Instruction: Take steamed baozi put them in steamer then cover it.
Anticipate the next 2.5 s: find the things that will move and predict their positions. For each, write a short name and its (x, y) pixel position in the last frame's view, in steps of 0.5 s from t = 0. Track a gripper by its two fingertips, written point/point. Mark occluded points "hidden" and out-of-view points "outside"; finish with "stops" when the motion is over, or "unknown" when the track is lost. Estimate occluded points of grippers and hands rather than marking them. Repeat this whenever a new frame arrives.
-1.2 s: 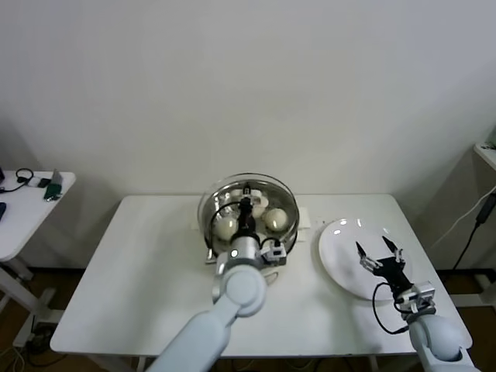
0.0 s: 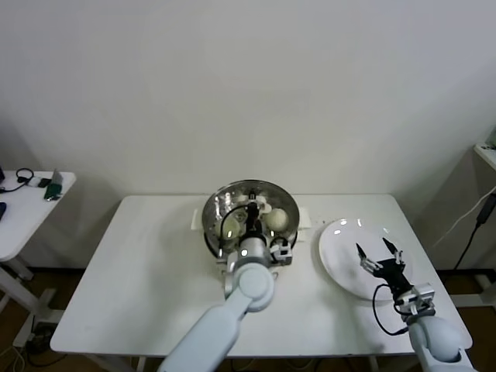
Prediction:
robot's left gripper: (252, 190)/(252, 192) (251, 190)/(251, 194) (249, 185)/(251, 203) (234, 188)/(239, 211) (173, 191)/(195, 212) (128, 236)/(163, 244)

